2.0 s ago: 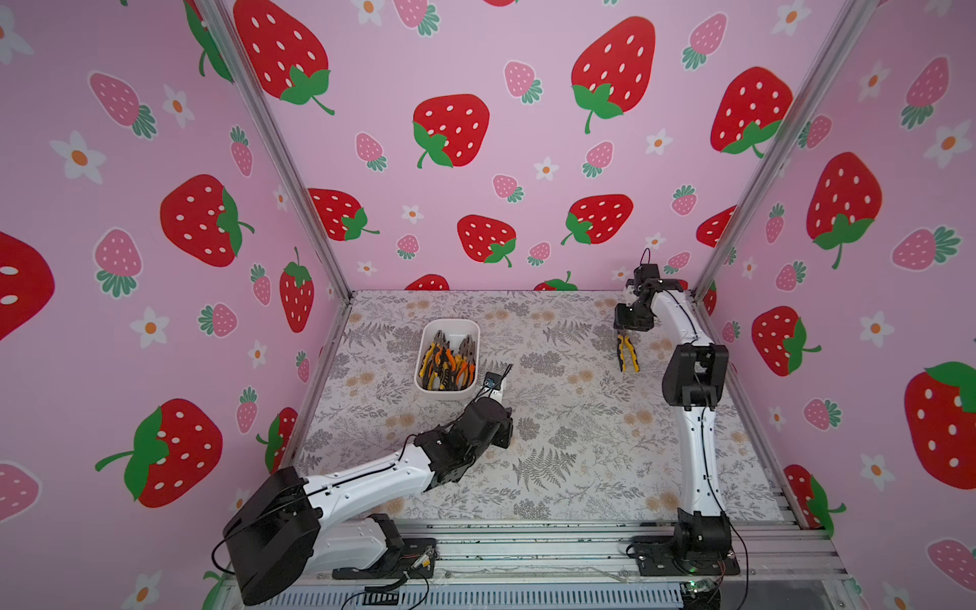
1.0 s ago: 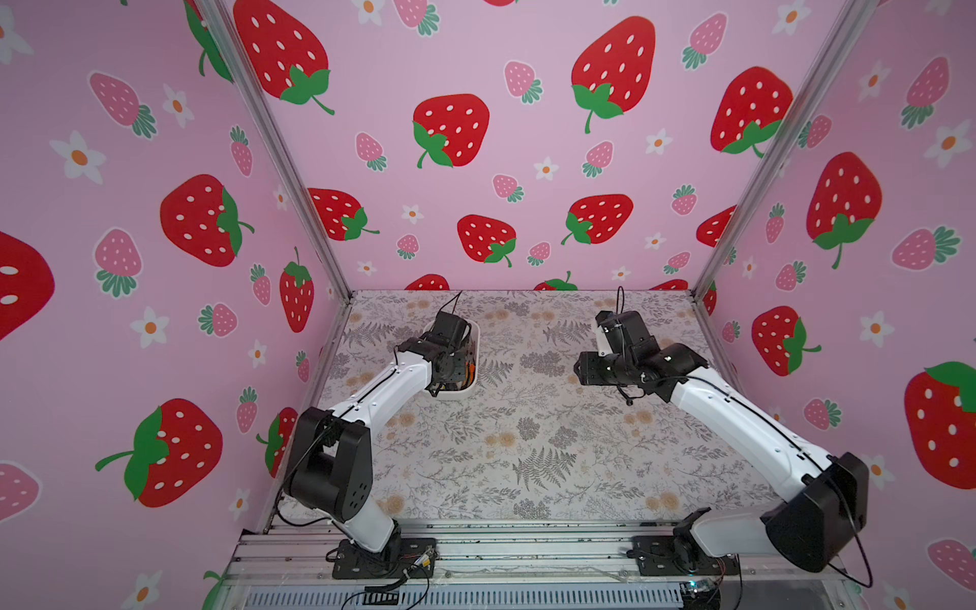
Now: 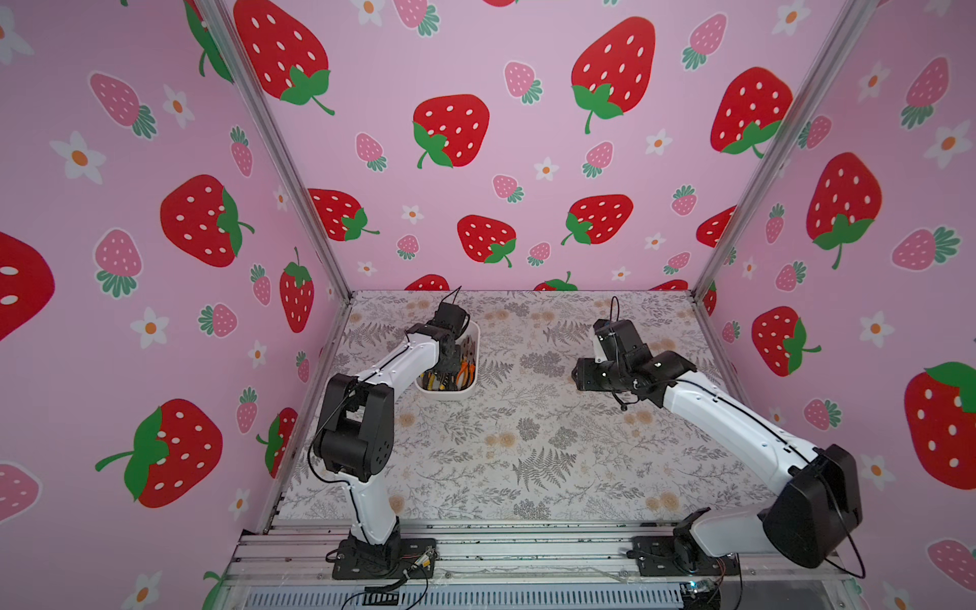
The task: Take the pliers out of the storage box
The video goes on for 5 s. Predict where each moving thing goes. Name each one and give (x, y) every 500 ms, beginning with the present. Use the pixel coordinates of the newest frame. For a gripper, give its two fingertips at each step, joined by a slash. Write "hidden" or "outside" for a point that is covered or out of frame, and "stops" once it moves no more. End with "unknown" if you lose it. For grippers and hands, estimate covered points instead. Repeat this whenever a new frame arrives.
orange-handled pliers: (459, 361) (459, 361) (459, 360) (477, 357) (511, 401) (526, 403) hidden hidden (540, 396) stops
robot's left gripper: (433, 363)/(442, 364) (434, 366)/(438, 366) (432, 363)/(436, 363) (455, 367)/(459, 367) (488, 401)/(492, 401) (503, 400)/(508, 401) (508, 402)/(512, 402) (503, 408)/(508, 409) (519, 414)/(523, 415) stops
robot's right gripper: (572, 375)/(589, 376) (572, 376)/(589, 377) (572, 377)/(589, 378) (563, 391)/(581, 391) (543, 414)/(559, 413) (532, 419)/(547, 418) (525, 418)/(541, 418) (572, 385)/(589, 388) (545, 348)/(562, 355) (546, 355)/(563, 364) (537, 370)/(551, 377)

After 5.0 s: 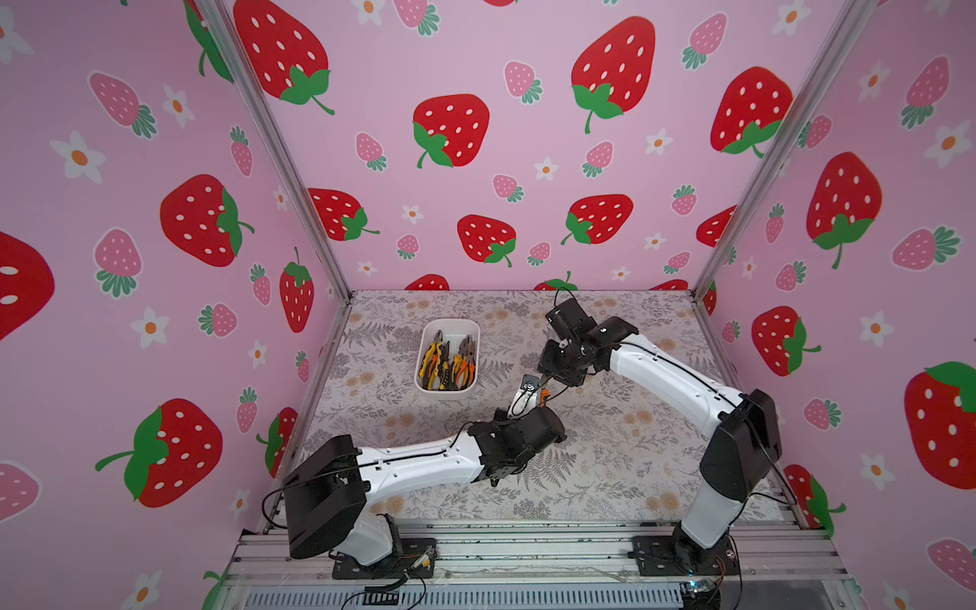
orange-handled pliers: (543, 395) (543, 395) (543, 395) (556, 383) (591, 351) (597, 346) stops
robot's left gripper: (519, 409)/(524, 410) (519, 410)/(524, 411) (519, 409)/(523, 411) (510, 405)/(538, 412) (496, 400)/(526, 406) (492, 408)/(520, 414) stops
robot's right gripper: (537, 370)/(551, 377) (533, 383)/(543, 388) (536, 383)/(541, 385) (549, 375)/(554, 377) (593, 333)/(598, 334) stops

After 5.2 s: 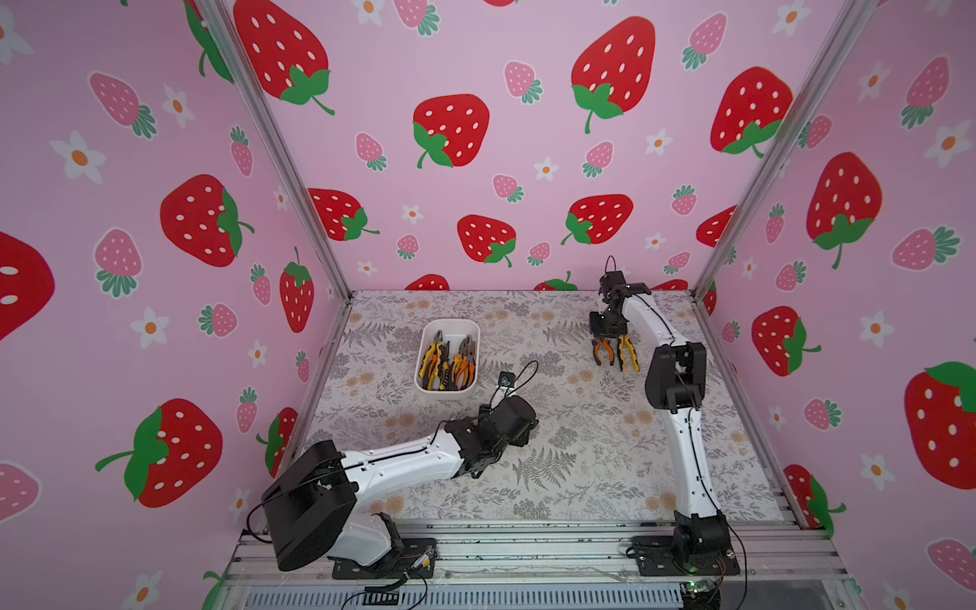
robot's left gripper: (499, 411)/(526, 415) (499, 410)/(525, 415) (476, 397)/(503, 400) (439, 375)/(465, 374) (432, 378)/(454, 377) (437, 369)/(457, 370) (440, 369)/(453, 370) (444, 368)/(449, 368) (449, 350)/(454, 350) (464, 361)/(467, 359) (457, 354)/(459, 351)
robot's right gripper: (597, 338)/(604, 338) (595, 337)/(609, 338) (600, 313)/(616, 313) (557, 399)/(572, 395) (550, 409)/(565, 404) stops

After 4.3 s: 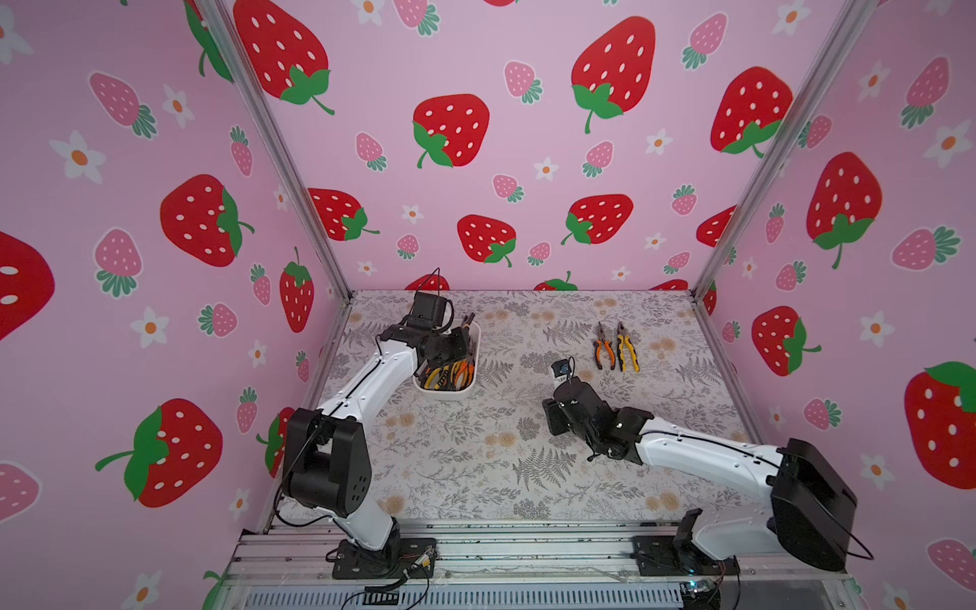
robot's left gripper: (465, 352)/(469, 351) (462, 355)/(465, 352) (453, 362)/(456, 356) (440, 371)/(450, 362) (436, 372)/(446, 364) (440, 378)/(447, 368) (438, 375)/(445, 365) (433, 368)/(439, 358) (435, 373)/(442, 361) (439, 367)/(444, 354) (443, 361)/(446, 349)

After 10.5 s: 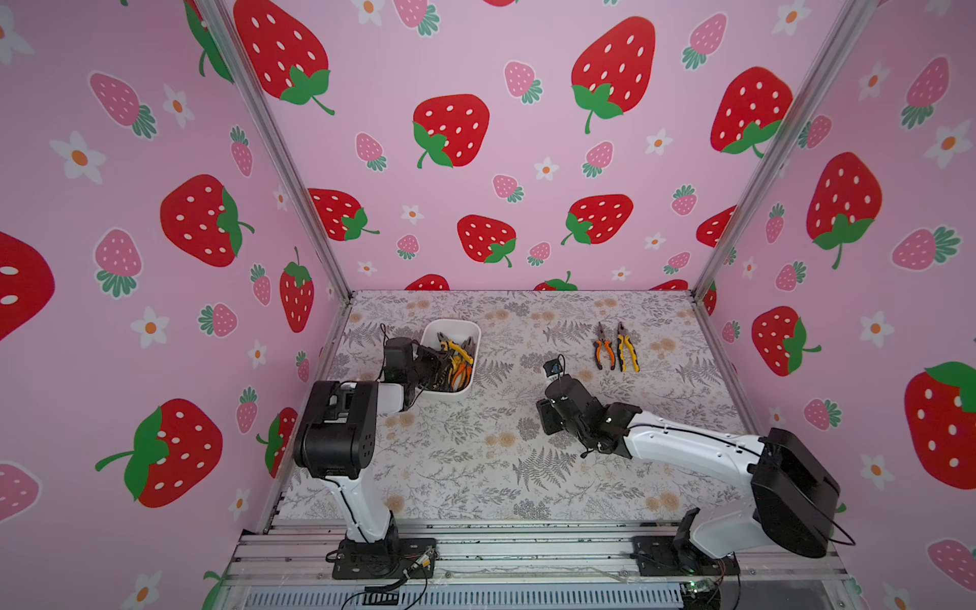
yellow-handled pliers: (451, 351) (464, 333) (477, 356) (490, 390) (504, 423) (506, 430) stops
robot's left gripper: (447, 358)/(449, 353) (447, 342)/(450, 339) (480, 364)/(484, 364) (491, 370)/(491, 370) (492, 403)/(501, 404) (477, 436)/(493, 440) (474, 438)/(489, 443) (486, 437)/(489, 438) (487, 444)/(493, 446) (484, 452)/(493, 457) (487, 454)/(491, 456)
robot's right gripper: (539, 407)/(554, 402) (540, 405)/(555, 400) (542, 388)/(559, 384) (537, 401)/(553, 397) (552, 400)/(569, 396) (570, 403)/(587, 401) stops

